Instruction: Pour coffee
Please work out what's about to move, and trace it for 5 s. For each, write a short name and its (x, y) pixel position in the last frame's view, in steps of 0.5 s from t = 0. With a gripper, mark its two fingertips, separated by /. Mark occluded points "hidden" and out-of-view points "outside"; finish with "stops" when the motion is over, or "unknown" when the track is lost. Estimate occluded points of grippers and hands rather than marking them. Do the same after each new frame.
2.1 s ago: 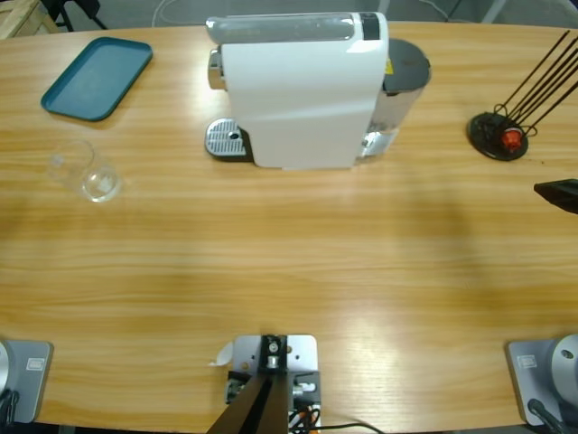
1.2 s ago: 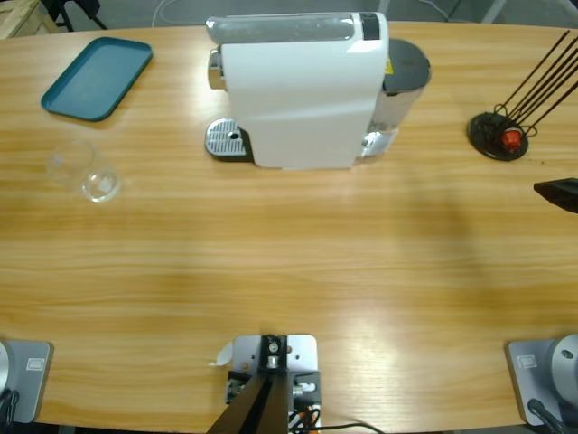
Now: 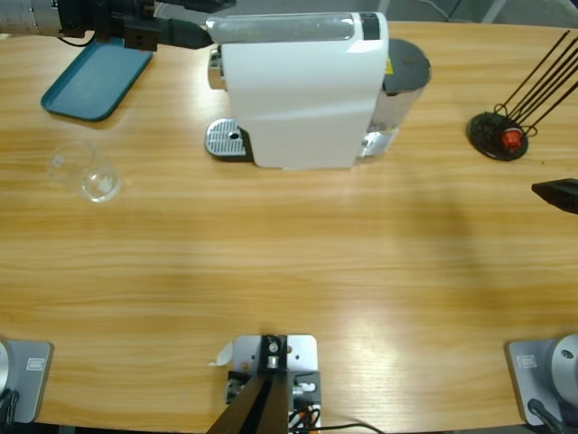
silver coffee machine lid: (280, 28) (280, 28) (300, 21) (333, 9) (340, 6) stops
red coffee capsule: (511, 139) (511, 139) (511, 139) (511, 139) (511, 139) (511, 139) (511, 139) (511, 139) (511, 138) (538, 106) (575, 64)
robot's left gripper: (198, 32)/(208, 7) (199, 16)/(199, 16) outside outside (78, 27)/(118, 89) (67, 29)/(114, 79) (67, 29)/(114, 79) (71, 32)/(117, 81) (71, 33)/(117, 80) (72, 38)/(118, 83) (75, 45)/(120, 90)
robot's right gripper: (563, 192)/outside (563, 192)/outside (558, 185)/outside outside (547, 128)/outside (514, 136)/(547, 142) (512, 140)/(538, 143) (513, 141)/(531, 142) (519, 143)/(520, 143) (541, 126)/(541, 126) outside

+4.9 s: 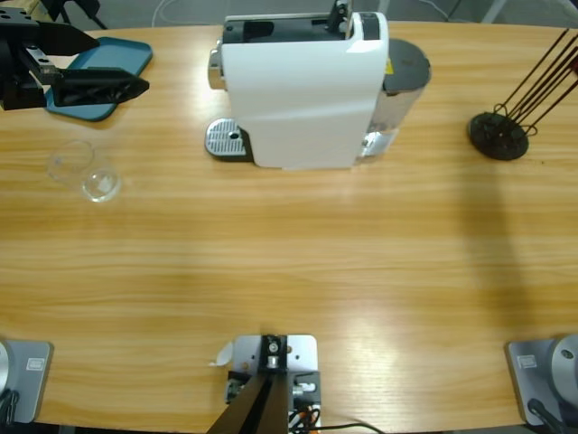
red coffee capsule: (575, 64) hidden (266, 14) hidden (236, 7) (242, 27) (260, 12) (257, 17) hidden hidden hidden
robot's left gripper: (74, 44)/(120, 89) (74, 51)/(119, 87) (20, 73)/(62, 112) (12, 71)/(56, 109) (19, 73)/(63, 111) (24, 82)/(68, 121) (27, 87)/(71, 125) (29, 87)/(72, 125) (32, 90)/(76, 128) (31, 86)/(76, 125) (26, 85)/(69, 123)
robot's right gripper: outside outside (300, 3)/(300, 3) outside outside (258, 19)/(258, 19) (277, 3)/(277, 3) (272, 9)/(272, 9) (267, 13)/outside (221, 36)/outside (411, 44)/(411, 44)

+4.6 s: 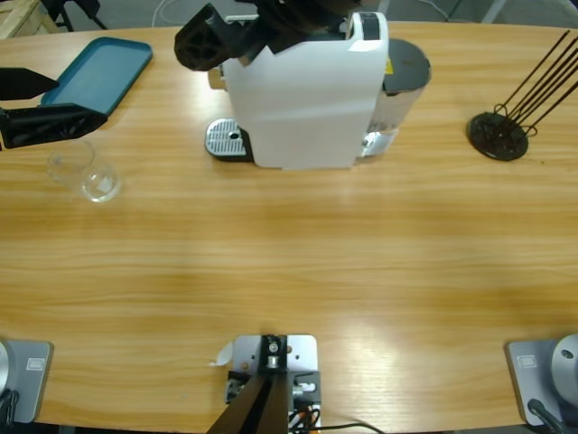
silver coffee machine lid: hidden hidden hidden (318, 10) (278, 19) (279, 26) stops
clear glass cup: (85, 172) (85, 172) (85, 172) (85, 172) (85, 172) (85, 172) (85, 172) (85, 172) (85, 172) (85, 172) (96, 156)
robot's left gripper: (31, 86)/(76, 124) (25, 85)/(68, 124) (30, 93)/(72, 133) (31, 99)/(73, 140) (32, 102)/(73, 142) (35, 111)/(77, 152) outside/(26, 101) outside/(55, 144) (35, 162)/(95, 162) (78, 169)/(78, 169) (84, 156)/(84, 156)
robot's right gripper: (222, 18)/(224, 16) outside outside outside (243, 6)/(243, 6) (239, 32)/(239, 32) (231, 31)/outside (371, 144)/(443, 81) (372, 155)/(443, 92) (357, 167)/(426, 105) (394, 171)/(460, 99)

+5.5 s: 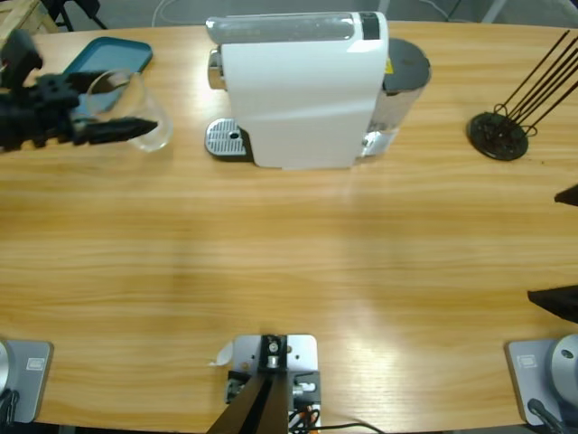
clear glass cup: (131, 110) (186, 106) (204, 113) (210, 118) (215, 119) stops
robot's left gripper: (125, 104)/(125, 104) (180, 101)/(180, 101) (202, 108)/(202, 108) (209, 105)/(209, 105) (209, 92)/(221, 128) (207, 90)/(221, 133) (145, 101)/(162, 146) (76, 105)/(99, 148) (70, 109)/(100, 150) (79, 108)/(111, 144) (81, 109)/(113, 145)
robot's right gripper: (576, 300)/outside outside (560, 291)/outside (560, 291)/outside (560, 289)/outside (542, 287)/(568, 193) (545, 212)/outside outside outside outside outside

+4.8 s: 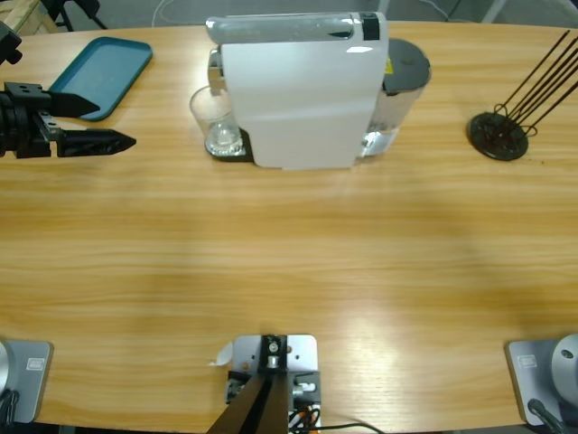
robot's left gripper: (80, 108)/(112, 144) (84, 112)/(116, 147) (88, 115)/(119, 149) (91, 117)/(122, 151) (97, 121)/(127, 155) (90, 115)/(121, 151) (87, 120)/(117, 157) (87, 117)/(116, 158) (88, 118)/(117, 159) (77, 109)/(110, 145) (58, 104)/(98, 144)
robot's right gripper: outside outside outside (345, 15)/outside outside outside outside outside (405, 8)/outside (488, 180)/(538, 134) (477, 164)/(528, 119)

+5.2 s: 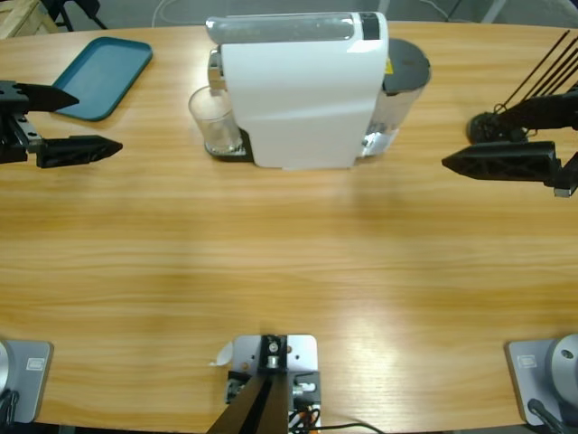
robot's left gripper: (56, 101)/(96, 149) (68, 108)/(102, 158) (68, 111)/(102, 161) (71, 113)/(105, 163) (72, 113)/(105, 164) (72, 113)/(105, 164) (102, 108)/(129, 165) (125, 98)/(141, 149) (151, 90)/(163, 137) (179, 76)/(189, 122) (192, 88)/(202, 134)
robot's right gripper: (472, 161)/(523, 117) (475, 157)/(526, 112) (472, 152)/(524, 108) (471, 155)/(522, 111) (470, 154)/(522, 110) (473, 161)/(525, 117) (485, 185)/(535, 138) (495, 188)/(544, 140) (479, 186)/(529, 137) (462, 181)/(512, 132) (459, 175)/(509, 127)

